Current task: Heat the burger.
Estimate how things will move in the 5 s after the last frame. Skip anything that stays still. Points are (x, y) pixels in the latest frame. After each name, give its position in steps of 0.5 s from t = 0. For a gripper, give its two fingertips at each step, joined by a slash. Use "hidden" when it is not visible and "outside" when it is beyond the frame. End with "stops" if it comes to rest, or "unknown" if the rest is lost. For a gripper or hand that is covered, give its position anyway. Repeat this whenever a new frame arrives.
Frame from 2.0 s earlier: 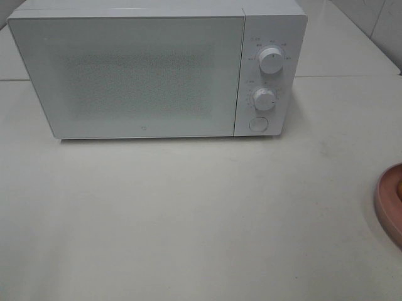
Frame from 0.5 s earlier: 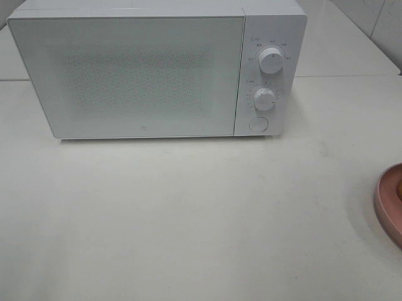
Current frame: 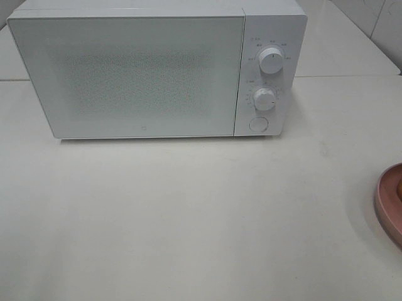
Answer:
black robot gripper: outside outside (372, 68)/(401, 72) (341, 84)/(394, 85) (292, 99)/(347, 99) (261, 101)/(314, 102) (252, 97)/(302, 98) (251, 94)/(296, 95) (251, 96)/(288, 99) (254, 105)/(277, 109) (263, 114)/(271, 119)

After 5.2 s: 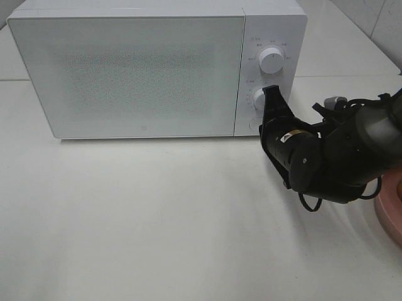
white microwave door: (136, 78) (136, 78) (136, 78) (136, 78) (136, 78) (135, 80) (133, 86) (130, 94) (103, 123) (69, 148) (68, 149)
black robot gripper: (267, 118)/(269, 123) (268, 121)/(270, 126) (268, 125)/(269, 130) (265, 123)/(267, 128) (261, 122)/(262, 127) (259, 121)/(260, 126) (258, 120)/(259, 125) (256, 120)/(258, 125) (256, 120)/(258, 125) (257, 120)/(258, 125) (257, 122)/(255, 135)

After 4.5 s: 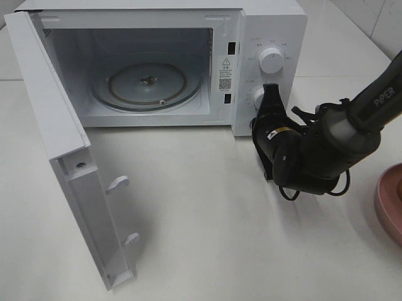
black robot gripper: (257, 120)/(258, 125) (257, 122)/(255, 135) (257, 123)/(252, 146) (258, 133)/(254, 163) (286, 150)/(272, 178) (338, 168)/(307, 193) (382, 187)/(341, 212) (400, 201)/(361, 226) (400, 207)/(363, 232) (399, 214)/(359, 239) (396, 221)/(371, 239)

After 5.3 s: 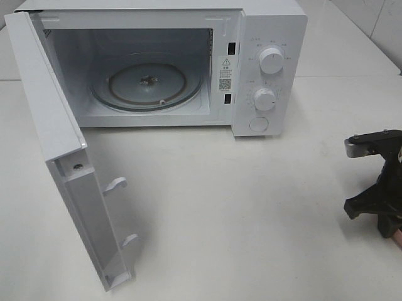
pink plate: (397, 204) (401, 204) hidden hidden (401, 206) (398, 203) (378, 198) (350, 191) (318, 183) (278, 171) (255, 166)
burger: hidden hidden hidden hidden hidden hidden hidden hidden (304, 156) (258, 152) (228, 151)
black robot gripper: (394, 227)/(386, 236) (398, 224)/(392, 232) (401, 222)/(400, 230) (401, 224)/(400, 232) (393, 226)/(389, 234) (382, 225)/(377, 234) (366, 221)/(362, 230) (348, 215)/(345, 225) (327, 207)/(325, 217) (299, 190)/(297, 200) (280, 178)/(279, 188)

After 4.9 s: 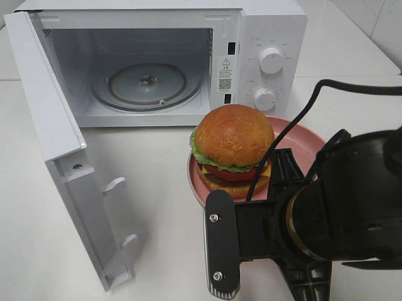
pink plate: (258, 166) (243, 168) (229, 164) (217, 157) (209, 148) (202, 140) (192, 136) (173, 120) (159, 111) (152, 101) (151, 92)
burger: (232, 150) (212, 153) (198, 147) (189, 139) (183, 132) (177, 125) (164, 121) (147, 105) (137, 94) (131, 85) (129, 75)
black robot gripper: (283, 179)/(281, 189) (271, 173)/(270, 184) (261, 166)/(260, 177) (255, 157)/(254, 167) (254, 146)/(253, 157) (251, 138)/(250, 148) (236, 133)/(235, 143) (211, 118)/(209, 127) (193, 111)/(192, 120) (179, 105)/(179, 113) (171, 99)/(170, 106)

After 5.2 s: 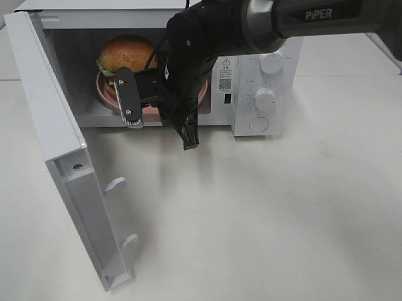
pink plate: (151, 88) (147, 87) (143, 85) (139, 82) stops
burger: (129, 70) (125, 69) (121, 67) stops
black robot gripper: (168, 96)/(168, 103) (163, 95)/(162, 103) (157, 95)/(156, 102) (152, 91)/(148, 109) (157, 98)/(150, 125) (188, 110)/(171, 139) (227, 125)/(200, 152) (266, 141)/(231, 164) (310, 158)/(268, 179) (364, 177)/(324, 196) (401, 182)/(362, 198)

